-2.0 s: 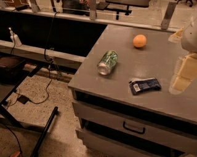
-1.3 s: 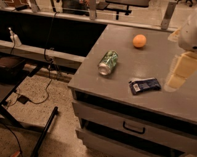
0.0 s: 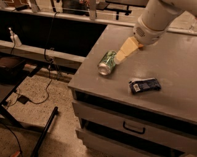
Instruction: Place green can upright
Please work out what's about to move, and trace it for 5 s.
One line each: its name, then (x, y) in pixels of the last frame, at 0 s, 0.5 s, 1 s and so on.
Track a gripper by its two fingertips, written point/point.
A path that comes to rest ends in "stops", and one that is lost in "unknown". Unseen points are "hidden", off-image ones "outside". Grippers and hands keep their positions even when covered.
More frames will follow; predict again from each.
robot gripper: (116, 62)/(155, 44) (103, 55)/(142, 46) (93, 54)/(132, 47) (89, 53)/(128, 47) (90, 52)/(130, 48) (91, 53)/(130, 52) (93, 57)/(127, 60) (91, 55)/(129, 59) (94, 56)/(125, 60) (99, 58)/(118, 61) (100, 59)/(117, 62)

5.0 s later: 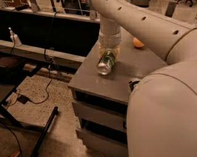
green can: (106, 63) (112, 57) (115, 55) (116, 55) (117, 54) (116, 48) (115, 46) (116, 42) (113, 39) (111, 39) (110, 39)
robot gripper: (100, 59)/(117, 62) (103, 53)/(121, 55) (105, 49)/(122, 50) (105, 47)/(120, 46) (105, 45)/(118, 43) (105, 36)/(116, 34) (104, 34)/(114, 31) (106, 29)/(114, 26) (103, 27)/(110, 24) (100, 28)/(107, 22) (99, 30)/(106, 22)

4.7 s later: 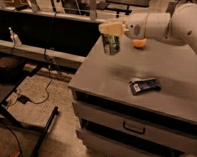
green can: (110, 39) (110, 39) (109, 40) (109, 39) (109, 40) (109, 44) (108, 52) (107, 55) (106, 55) (105, 56) (105, 58)
robot gripper: (99, 28)/(106, 22) (99, 31)/(106, 22) (98, 32)/(105, 22) (99, 33)/(105, 21) (99, 35)/(105, 23) (99, 38)/(104, 27) (98, 45)/(105, 35) (98, 48)/(104, 38) (96, 49)/(103, 38) (94, 51)/(102, 39) (94, 55)/(107, 36)

